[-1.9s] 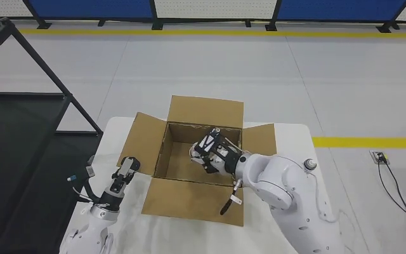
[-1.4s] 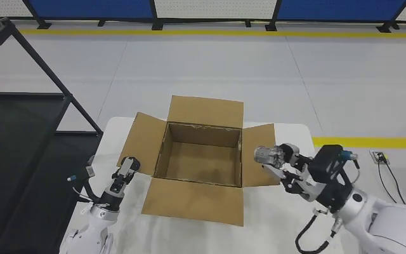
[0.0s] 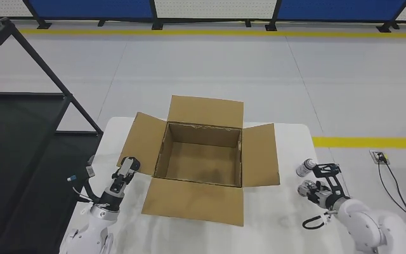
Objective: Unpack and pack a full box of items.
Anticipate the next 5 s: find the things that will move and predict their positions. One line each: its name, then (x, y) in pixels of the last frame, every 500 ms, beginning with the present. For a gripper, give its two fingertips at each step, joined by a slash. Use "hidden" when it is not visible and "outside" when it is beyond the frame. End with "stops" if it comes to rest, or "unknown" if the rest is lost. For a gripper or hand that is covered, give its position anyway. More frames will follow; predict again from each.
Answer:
robot's right gripper: (300, 188)/(316, 186) (299, 189)/(316, 187) (298, 187)/(315, 186) (293, 186)/(326, 183) (290, 170)/(309, 161) (280, 166)/(297, 160) (279, 160)/(287, 162) (273, 156)/(278, 163) (271, 197)/(279, 190) (252, 212)/(260, 193) (251, 213)/(258, 193)

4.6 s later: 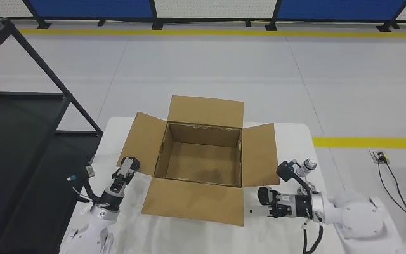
robot's right gripper: (251, 213)/(259, 193) (251, 211)/(258, 191) (248, 219)/(255, 196) (241, 222)/(248, 194) (237, 208)/(249, 186) (236, 213)/(249, 189) (238, 202)/(253, 182) (282, 194)/(300, 181) (293, 193)/(310, 184) (302, 199)/(334, 188) (297, 194)/(329, 186)

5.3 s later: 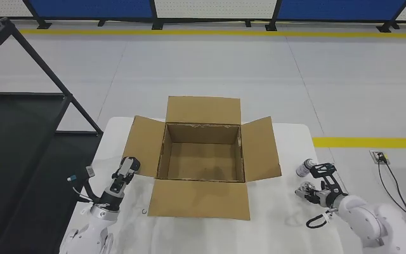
silver cylindrical motor: (306, 190) (304, 177) (295, 164) (255, 153) (221, 143) (215, 143) (204, 145) (195, 150) (194, 156) (195, 159) hidden
robot's right gripper: (295, 193)/(325, 186) (300, 184)/(312, 181) (297, 164)/(309, 159) (255, 157)/(268, 148) (208, 145)/(222, 136) (208, 145)/(222, 136) (193, 150)/(205, 139) (187, 159)/(197, 150) (188, 158)/(199, 152) (180, 165)/(204, 150) (172, 160)/(200, 142)

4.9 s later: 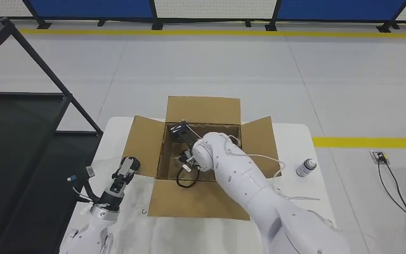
small spray can: (306, 168) (306, 168) (306, 168) (306, 168) (306, 168) (306, 168) (306, 168) (308, 164) (310, 140) (246, 133) (209, 139)
robot's right gripper: (173, 161)/(201, 144) (170, 152)/(197, 134) (172, 151)/(202, 131) (245, 156)/(289, 149) (296, 172)/(339, 185) (292, 164)/(330, 178) (295, 160)/(323, 171) (306, 159)/(316, 163) (306, 135)/(319, 139) (227, 133)/(240, 129) (204, 142)/(213, 136)

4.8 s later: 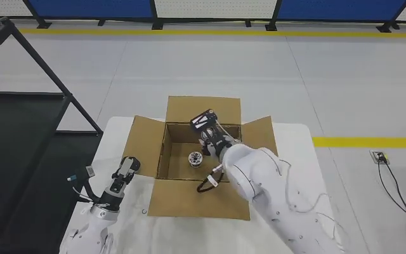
small spray can: (208, 134) (211, 147) (215, 151) (215, 152) hidden (216, 153) (216, 153) (216, 153) (216, 153) (216, 153) hidden
robot's left gripper: (133, 158)/(129, 159) (133, 158)/(129, 159) (133, 158)/(129, 159) (133, 158)/(129, 159) (133, 158)/(129, 159) (133, 158)/(129, 159) (133, 158)/(129, 159) (133, 158)/(129, 159) (119, 155)/(110, 161) (102, 155)/(88, 159) (132, 157)/(127, 161)
robot's right gripper: (202, 139)/(211, 133) (205, 148)/(213, 143) (207, 152)/(215, 147) (202, 157)/(220, 144) (192, 153)/(222, 134) (195, 152)/(227, 133) (249, 126)/(274, 125) (261, 141)/(277, 142) (233, 145)/(250, 135) (205, 144)/(222, 135) (203, 144)/(220, 137)

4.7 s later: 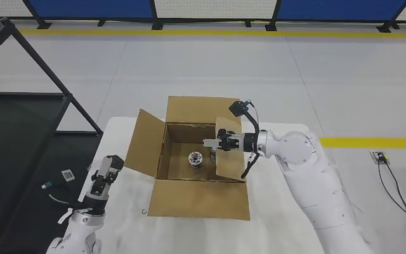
robot's left gripper: (115, 157)/(107, 158) (147, 158)/(145, 164) (175, 154)/(181, 154) (181, 155)/(185, 148) (180, 154)/(185, 144) (181, 160)/(189, 148) (181, 159)/(187, 147) (176, 154)/(174, 147) (137, 178)/(124, 185) (140, 175)/(130, 181) (136, 196)/(127, 201)
robot's right gripper: (203, 143)/(219, 135) (204, 144)/(220, 139) (207, 147)/(222, 142) (205, 152)/(220, 144) (205, 153)/(220, 144) (205, 154)/(220, 145) (203, 157)/(219, 147) (202, 154)/(218, 143) (218, 135)/(232, 130) (222, 128)/(234, 125) (232, 107)/(249, 111)

